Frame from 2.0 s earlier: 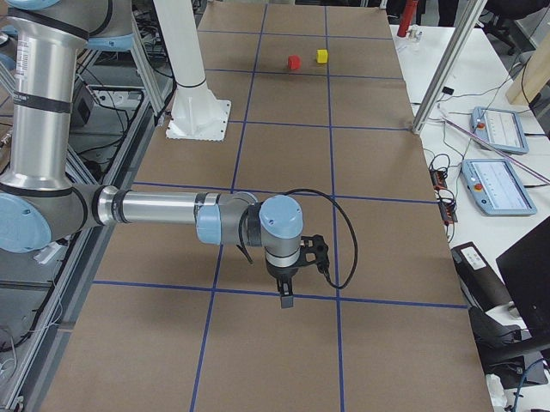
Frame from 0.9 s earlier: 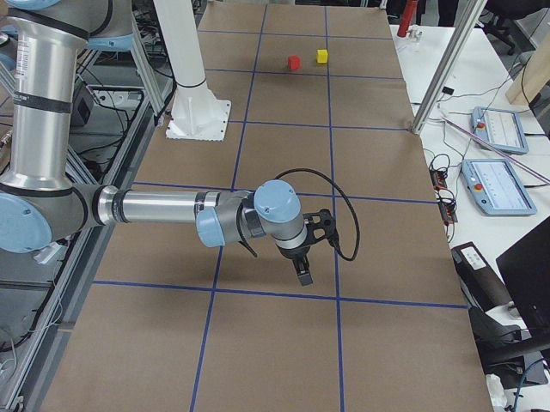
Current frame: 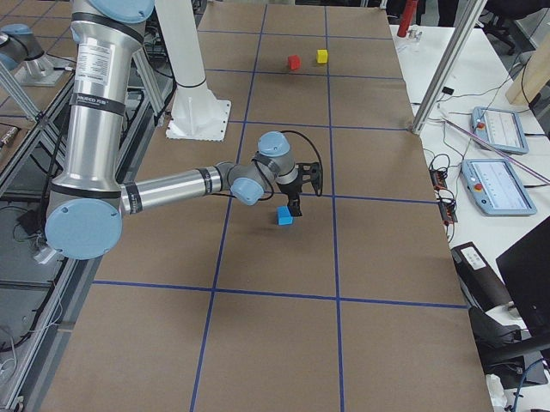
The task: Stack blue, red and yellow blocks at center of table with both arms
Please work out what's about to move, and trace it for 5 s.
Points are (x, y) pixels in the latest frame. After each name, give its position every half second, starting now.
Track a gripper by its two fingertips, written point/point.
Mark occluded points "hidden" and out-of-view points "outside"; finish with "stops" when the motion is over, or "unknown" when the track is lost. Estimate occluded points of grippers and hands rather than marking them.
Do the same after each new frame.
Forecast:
blue block: (284, 215) (285, 215) (285, 215) (292, 203) (303, 183) (312, 159) (313, 123) (309, 118) (305, 120) stops
robot's right gripper: (301, 194)/(301, 215) (288, 198)/(289, 218) (282, 207)/(284, 227) (282, 210)/(284, 227) (289, 197)/(291, 207) (311, 153)/(312, 163) (312, 115)/(311, 123) (301, 112)/(300, 119) (299, 118)/(299, 125) (306, 113)/(305, 125) (346, 108)/(345, 124)

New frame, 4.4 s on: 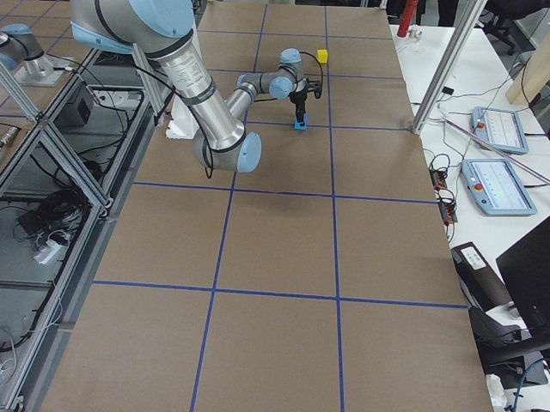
robot's left gripper: outside outside (327, 7)/(321, 14) (316, 34)/(307, 40) (306, 50)/(294, 56) (298, 58)/(285, 62) (295, 61)/(282, 64) (295, 60)/(282, 64) (297, 59)/(284, 63) (298, 61)/(286, 64) (300, 63)/(288, 67)
robot's right gripper: (304, 115)/(303, 126) (338, 106)/(337, 121) (367, 138)/(372, 158) (355, 185)/(365, 208) (344, 209)/(355, 235) (341, 214)/(352, 240) stops

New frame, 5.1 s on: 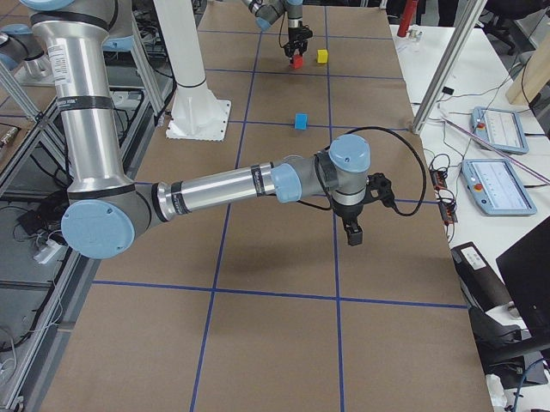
red block: (297, 62) (301, 59) (306, 56) (305, 72) (302, 97) (301, 108) (302, 110) stops
robot's left gripper: (300, 63)/(289, 67) (299, 59)/(292, 62) (309, 58)/(307, 62) (304, 80)/(304, 86) (301, 104)/(300, 111) (301, 108)/(300, 115) (301, 109)/(300, 116) (302, 110)/(301, 118) (302, 111)/(301, 118) (303, 111)/(302, 118) (305, 106)/(303, 118)
robot's right gripper: (342, 216)/(352, 242) (340, 218)/(350, 244) (337, 221)/(347, 248) (334, 226)/(342, 254) stops

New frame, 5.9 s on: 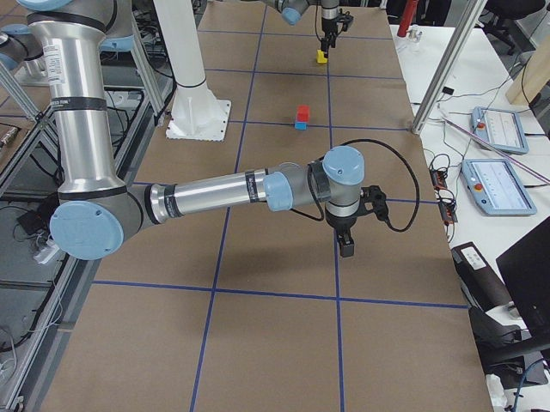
yellow block: (322, 57) (322, 57) (322, 57) (322, 57) (322, 57) (325, 54) (327, 51) (330, 53) (321, 74) (309, 100) (307, 104)
robot's left gripper: (330, 51)/(324, 61) (326, 40)/(326, 49) (326, 45)/(327, 54) (326, 49)/(327, 58) (322, 54)/(323, 63) (321, 58)/(321, 64) (325, 54)/(325, 59) (330, 55)/(330, 61) (318, 86)/(318, 93) (309, 101)/(309, 109) (309, 103)/(308, 111)

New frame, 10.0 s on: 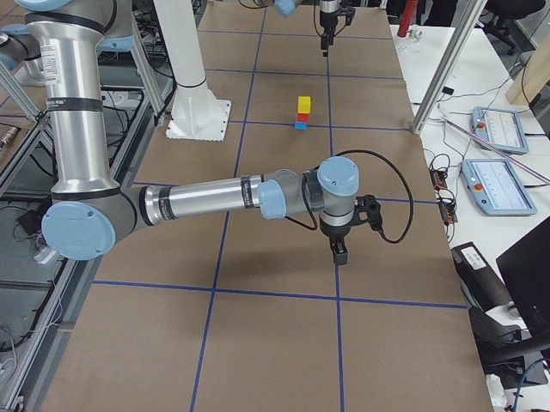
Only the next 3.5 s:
robot's left gripper: (329, 46)/(324, 57) outside/(332, 4) outside/(310, 1) outside stops
robot's right gripper: (330, 232)/(338, 261) (319, 247)/(324, 277) (309, 260)/(314, 290) (305, 267)/(309, 298) stops

